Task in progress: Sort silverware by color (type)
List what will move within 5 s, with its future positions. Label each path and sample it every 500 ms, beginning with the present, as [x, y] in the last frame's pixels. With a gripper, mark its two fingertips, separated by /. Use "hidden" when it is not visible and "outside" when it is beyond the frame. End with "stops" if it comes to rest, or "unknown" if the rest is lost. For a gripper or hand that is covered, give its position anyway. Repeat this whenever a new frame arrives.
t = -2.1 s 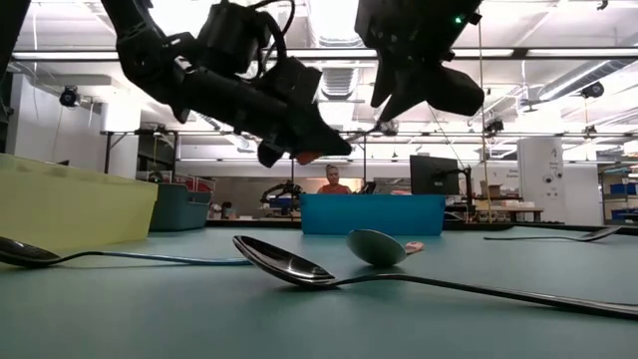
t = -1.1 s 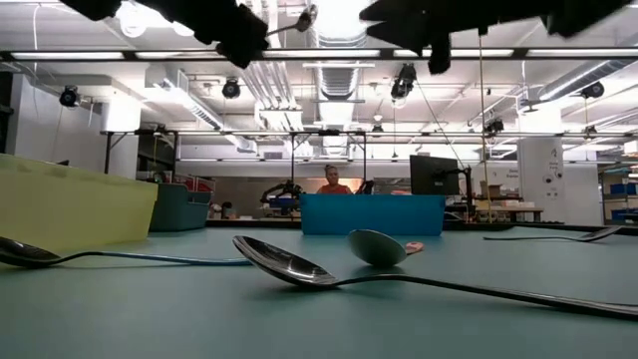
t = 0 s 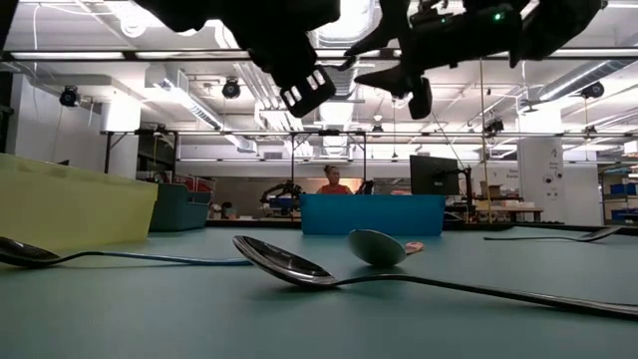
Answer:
orange-handled spoon: [317, 66] [319, 67] [321, 68] [323, 67] [354, 100] [346, 114] [320, 114] [319, 114] [318, 113] [264, 101] [175, 82]
robot's left gripper: [304, 72]/[304, 72] [305, 78]/[305, 78] [306, 78]/[307, 80] [305, 62]/[319, 81] [308, 32]/[317, 34] [292, 64]/[291, 47] [311, 108]/[316, 96] [332, 122]/[337, 116] [334, 118]/[334, 118] [308, 88]/[308, 88] [190, 91]/[190, 91]
robot's right gripper: [345, 57]/[354, 79] [331, 62]/[339, 78] [336, 69]/[336, 70] [343, 62]/[343, 63] [379, 76]/[379, 76] [337, 76]/[337, 76] [327, 78]/[327, 78] [327, 80]/[327, 80] [326, 78]/[328, 81] [329, 60]/[333, 68] [341, 62]/[345, 67]

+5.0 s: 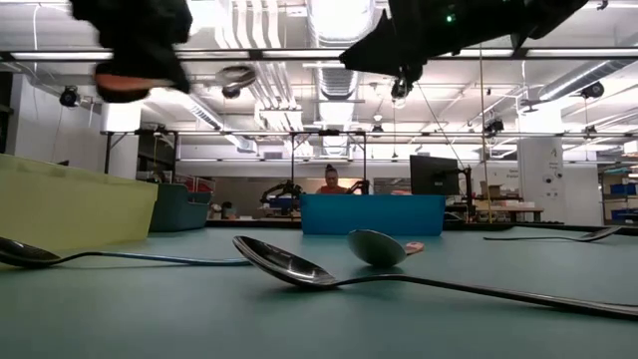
orange-handled spoon: [175, 82] [90, 115] [57, 143] [66, 170] [82, 182] hidden hidden hidden hidden hidden hidden
robot's left gripper: [190, 91]/[190, 91] [54, 117]/[54, 117] [36, 151]/[36, 151] [37, 188]/[37, 188] [58, 196]/[58, 196] [49, 198]/[50, 198] [40, 199]/[49, 198] [120, 113]/[123, 109] [181, 112]/[180, 111] [209, 60]/[207, 59] [217, 54]/[218, 53]
robot's right gripper: [341, 62]/[345, 67] [352, 77]/[357, 80] [360, 69]/[365, 72] [360, 69]/[364, 71] [360, 68]/[364, 71] [360, 68]/[364, 71] [360, 68]/[364, 71] [360, 68]/[364, 71] [358, 65]/[362, 70] [388, 121]/[392, 125] [475, 167]/[478, 168]

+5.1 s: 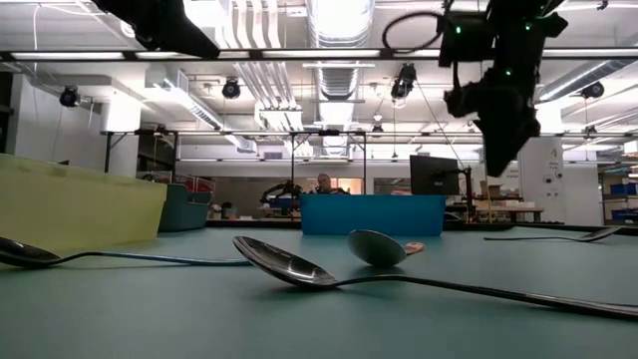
black metal spoon: [554, 236] [554, 236] [546, 234] [537, 232] [528, 230] [526, 233] [524, 236] [521, 239] [512, 239] [475, 221] [424, 189]
robot's left gripper: [217, 56]/[218, 54] [219, 57]/[220, 56] [219, 58]/[220, 57] [219, 58]/[220, 57] [223, 65]/[223, 62] [240, 90]/[240, 87] [260, 93]/[261, 90] [263, 92]/[263, 90] [266, 85]/[266, 82] [272, 89]/[273, 82] [299, 122]/[304, 110]
robot's right gripper: [491, 174]/[494, 175] [524, 215]/[527, 214] [532, 239]/[531, 235] [530, 242]/[530, 242] [500, 228]/[500, 228] [461, 206]/[461, 206] [494, 221]/[495, 219] [506, 244]/[509, 240] [499, 254]/[499, 253] [462, 227]/[462, 227] [411, 186]/[411, 185]

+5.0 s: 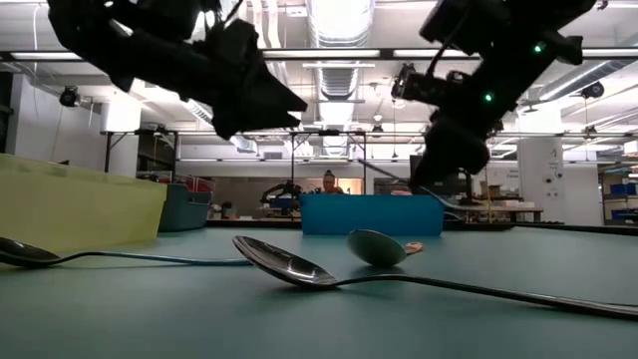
black metal spoon: [424, 189] [374, 128] [360, 110] [360, 110] [355, 112] [322, 85] [294, 48] [296, 34] [300, 31] [310, 36] [326, 53]
robot's left gripper: [299, 122]/[304, 110] [317, 129]/[324, 117] [325, 98]/[330, 80] [343, 96]/[349, 84] [342, 95]/[342, 95] [320, 79]/[320, 79] [277, 37]/[277, 37] [281, 24]/[281, 24] [285, 17]/[285, 17] [293, 17]/[293, 17] [301, 45]/[301, 40]
robot's right gripper: [411, 186]/[411, 185] [366, 125]/[366, 125] [354, 107]/[354, 107] [354, 107]/[354, 107] [353, 108]/[354, 107] [358, 85]/[363, 82] [352, 24]/[356, 30] [351, 21]/[360, 31] [349, 33]/[358, 45] [350, 37]/[352, 39] [363, 50]/[363, 50]

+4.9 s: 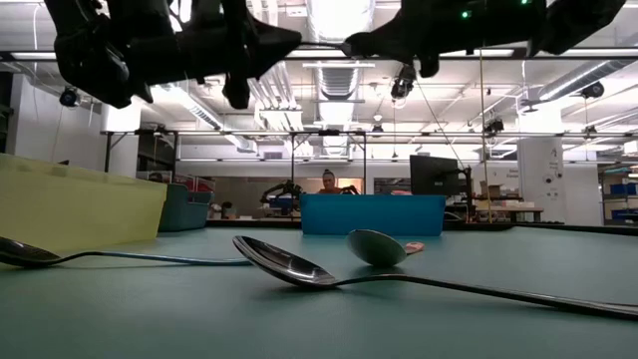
black metal spoon: [317, 45] [360, 84] [381, 128] [366, 135] [352, 142] [341, 145] [334, 142] [339, 146] [319, 137] [273, 129] [207, 131]
robot's left gripper: [299, 39]/[300, 36] [300, 82]/[306, 73] [303, 128]/[315, 127] [325, 113]/[338, 110] [349, 133]/[365, 133] [350, 134]/[366, 134] [352, 132]/[364, 132] [356, 136]/[356, 136] [347, 132]/[347, 132] [291, 128]/[291, 128] [216, 131]/[216, 131]
robot's right gripper: [357, 45]/[357, 45] [397, 76]/[397, 76] [414, 109]/[414, 109] [388, 111]/[388, 112] [370, 126]/[370, 126] [366, 122]/[366, 122] [361, 118]/[361, 118] [360, 117]/[361, 118] [359, 112]/[367, 113] [368, 112]/[377, 113] [374, 113]/[382, 113]

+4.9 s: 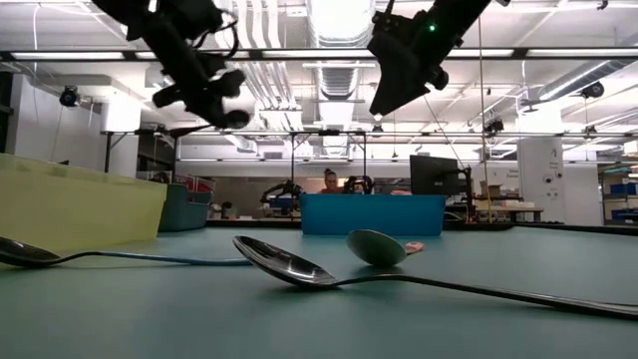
black metal spoon: [210, 126] [191, 153] [174, 173] [165, 181] [162, 187] hidden hidden hidden hidden hidden hidden
robot's left gripper: [225, 126]/[226, 126] [200, 155]/[200, 155] [179, 178]/[179, 178] [168, 187]/[168, 187] [167, 188]/[167, 188] [164, 199]/[164, 199] [163, 198]/[171, 198] [196, 166]/[203, 165] [243, 130]/[248, 129] [248, 122]/[252, 119] [249, 118]/[253, 114]
robot's right gripper: [374, 113]/[382, 113] [377, 117]/[384, 117] [376, 117]/[383, 117] [376, 117]/[383, 117] [376, 117]/[384, 117] [376, 117]/[384, 117] [377, 120]/[385, 120] [380, 126]/[387, 127] [382, 140]/[382, 144] [416, 197]/[400, 192] [400, 241]/[380, 233]

